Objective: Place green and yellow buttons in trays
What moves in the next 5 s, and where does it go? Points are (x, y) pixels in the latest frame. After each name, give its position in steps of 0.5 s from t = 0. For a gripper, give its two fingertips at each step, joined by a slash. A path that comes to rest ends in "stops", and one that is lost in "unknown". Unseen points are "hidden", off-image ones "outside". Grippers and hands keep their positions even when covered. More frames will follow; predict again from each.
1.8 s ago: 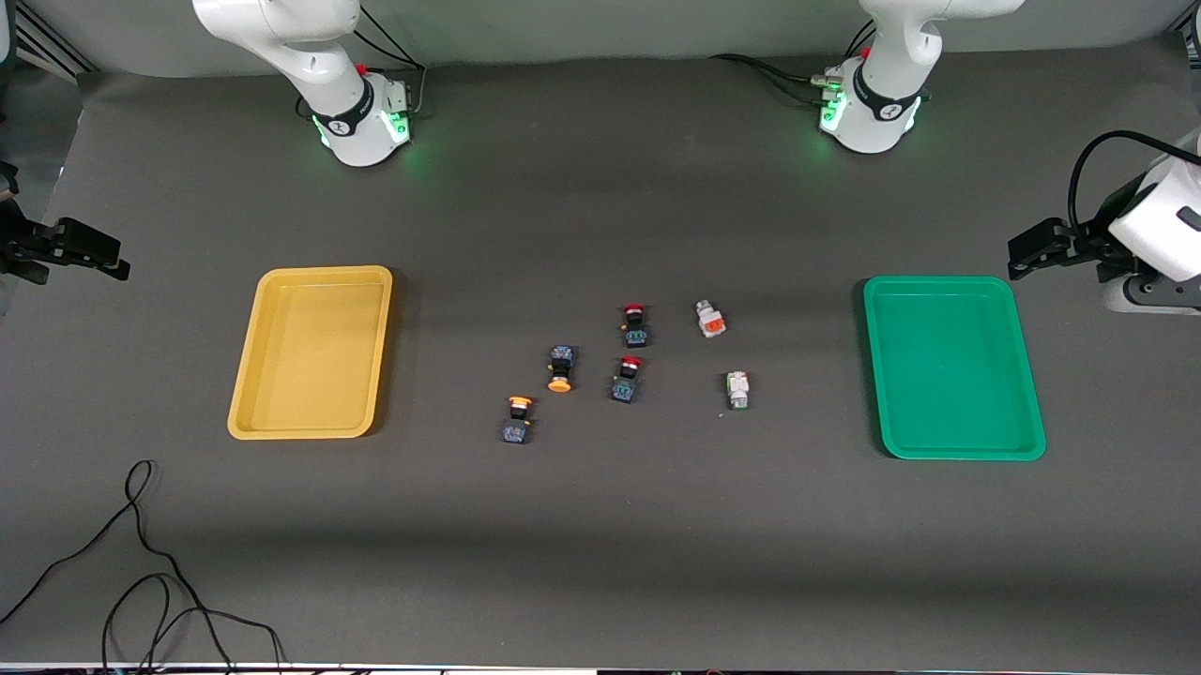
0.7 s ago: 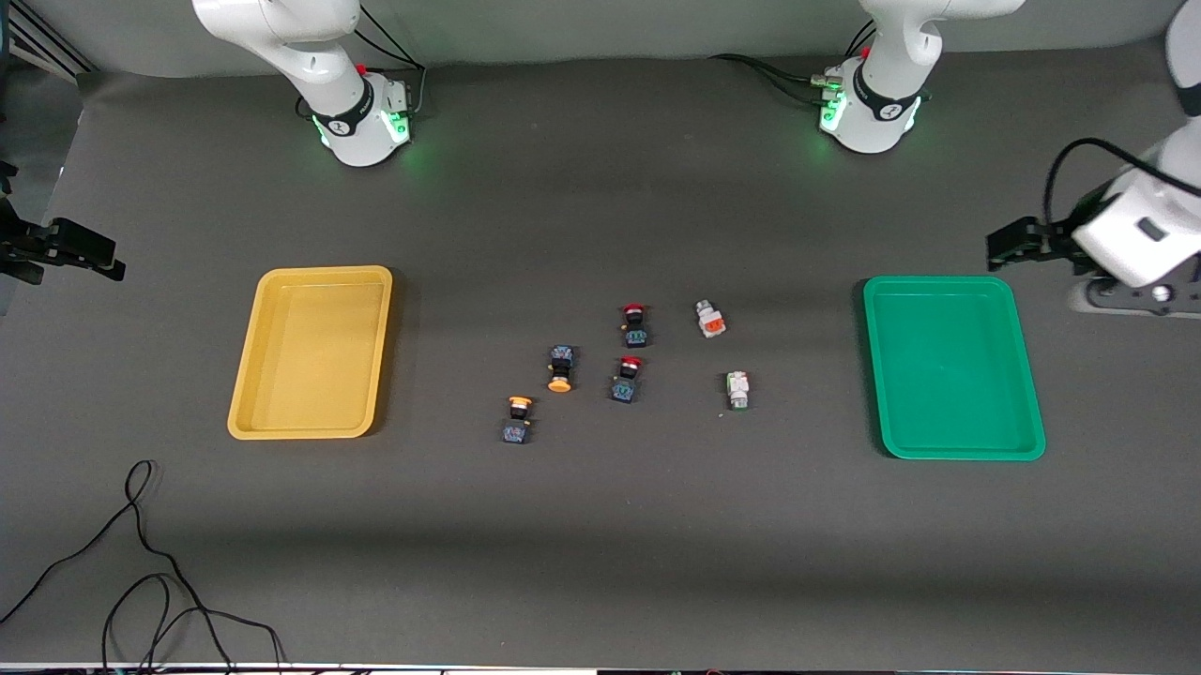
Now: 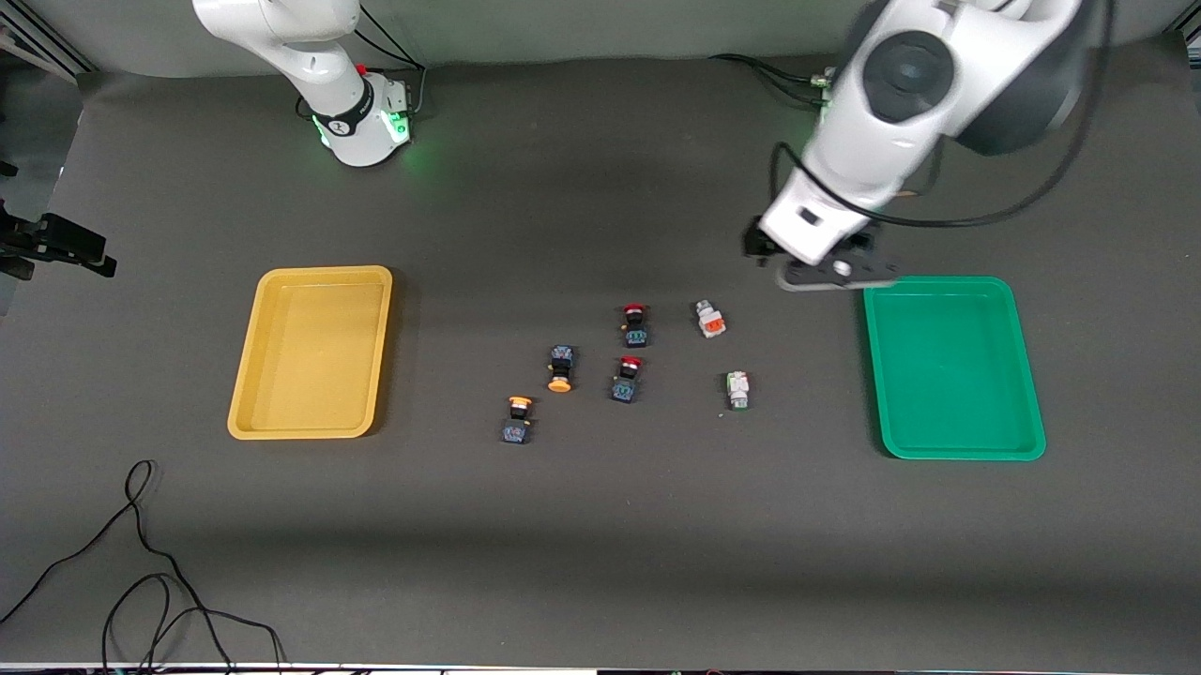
white button with orange block: (709, 319) (709, 319) (709, 319) hidden hidden hidden hidden (895, 313) (959, 330) (930, 359) (921, 364)
robot's left gripper: (765, 260)/(832, 257) (697, 241)/(760, 229) (696, 274)/(750, 261) (686, 316)/(733, 303) (690, 323)/(726, 314) (701, 330)/(720, 324) (747, 336)/(769, 329) (902, 306)/(928, 303) (950, 334)/(974, 332) (909, 364)/(930, 363) (933, 369)/(987, 369)
robot's right gripper: (35, 273)/(110, 271) outside/(65, 268) outside outside/(36, 252) (32, 267)/(103, 263) (201, 337)/(268, 341) (349, 401)/(410, 409) (430, 421)/(484, 431) (480, 433)/(532, 439) (486, 437)/(534, 443) (501, 429)/(543, 433)

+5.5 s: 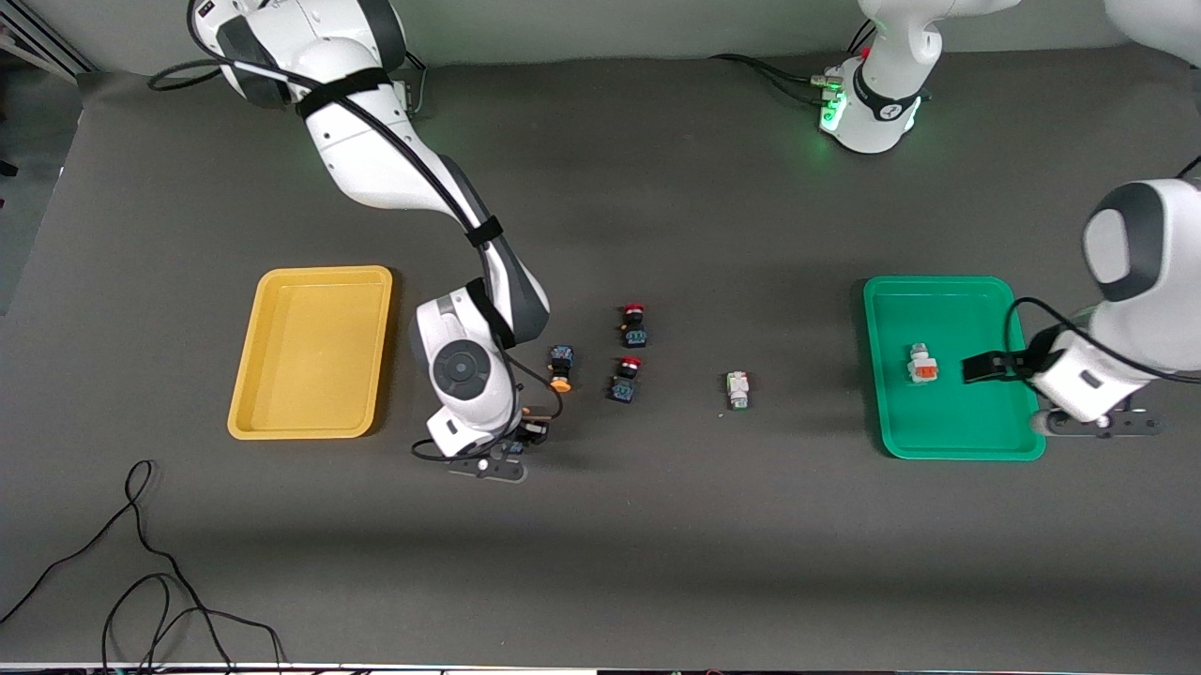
white button with green cap: (738, 390) (738, 390) hidden hidden hidden (819, 362) (971, 349) (1005, 356) (972, 358) stops
black button with yellow cap: (516, 420) (410, 388) (270, 362) (284, 367) (291, 371) (295, 373) (295, 373) hidden (295, 373) stops
robot's left gripper: (965, 377)/(1027, 376) (775, 372)/(835, 369) (720, 389)/(772, 385) (719, 389)/(763, 384) (728, 387)/(745, 384) (799, 359)/(820, 355) (996, 339)/(1018, 338) (978, 352)/(998, 351) (958, 356)/(989, 356) (1000, 353)/(1058, 354) (1065, 313)/(1133, 313)
robot's right gripper: (504, 438)/(525, 441) (397, 400)/(422, 405) (266, 369)/(290, 369) (284, 377)/(305, 376) (281, 379)/(303, 378) (269, 381)/(317, 379) (286, 368)/(339, 370) (403, 385)/(456, 394) (498, 384)/(548, 395) (533, 367)/(581, 376) (539, 374)/(576, 381)

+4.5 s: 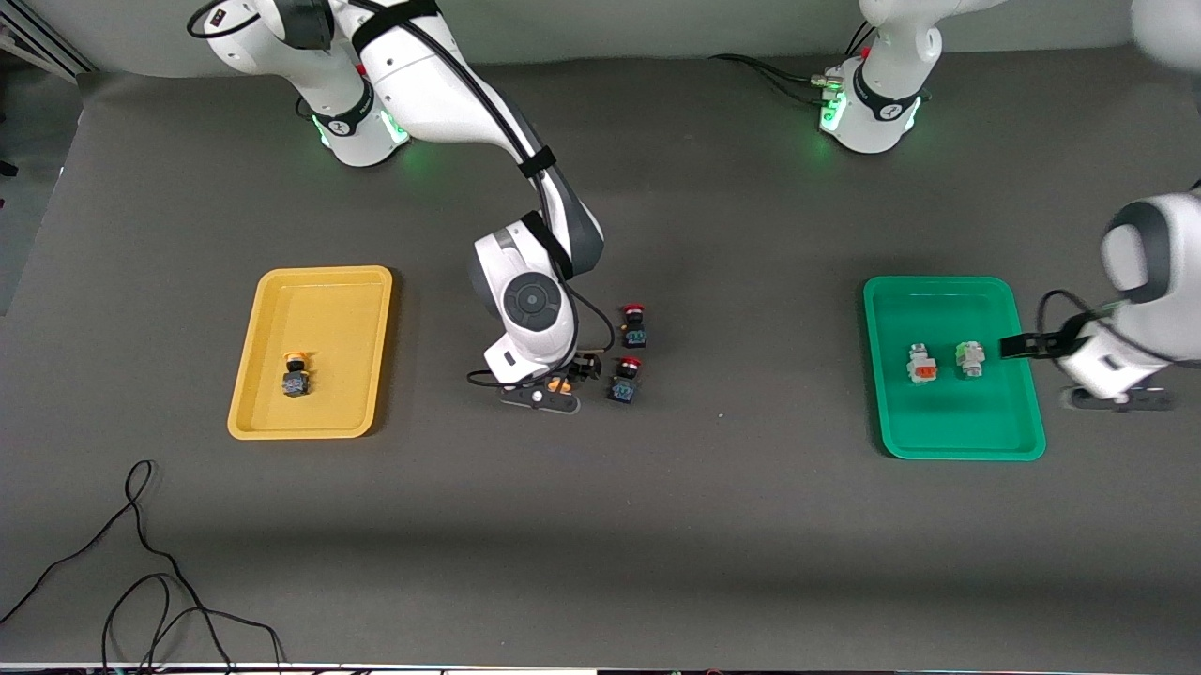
black button with yellow cap: (559, 367) (559, 371) (479, 363) (400, 354) (341, 362) (321, 375) (334, 379) stops
robot's left gripper: (1007, 352)/(1066, 352) (1067, 309)/(1135, 309) (1035, 278)/(1110, 282) (1002, 265)/(1079, 269) (1004, 264)/(1082, 268) stops
robot's right gripper: (534, 367)/(582, 376) (540, 374)/(575, 381) (546, 380)/(562, 384) (403, 363)/(424, 365) (333, 374)/(352, 373) (314, 387)/(331, 386) (326, 388)/(343, 387) (300, 387)/(341, 385) (266, 367)/(316, 364) (154, 300)/(214, 295) (77, 280)/(145, 279)

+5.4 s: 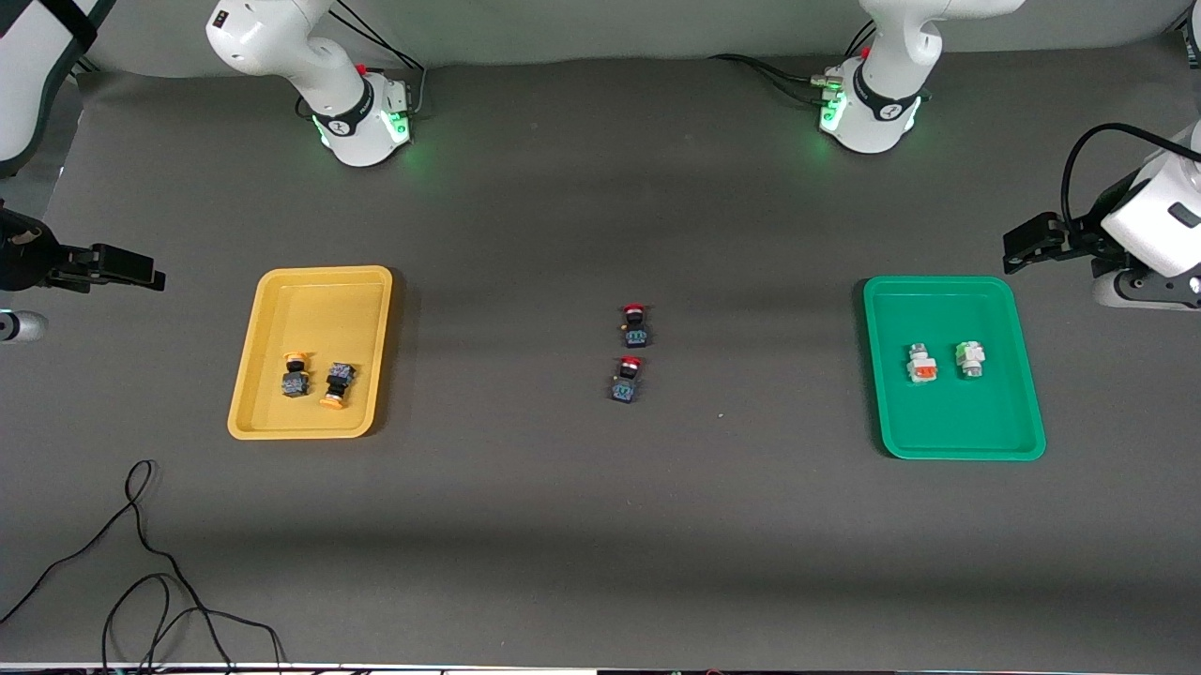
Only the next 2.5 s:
robot's right gripper: (91, 284)/(159, 282) (96, 281)/(164, 279) (96, 290)/(160, 288) (89, 272)/(151, 269) (93, 269)/(157, 265) (39, 263)/(116, 263)

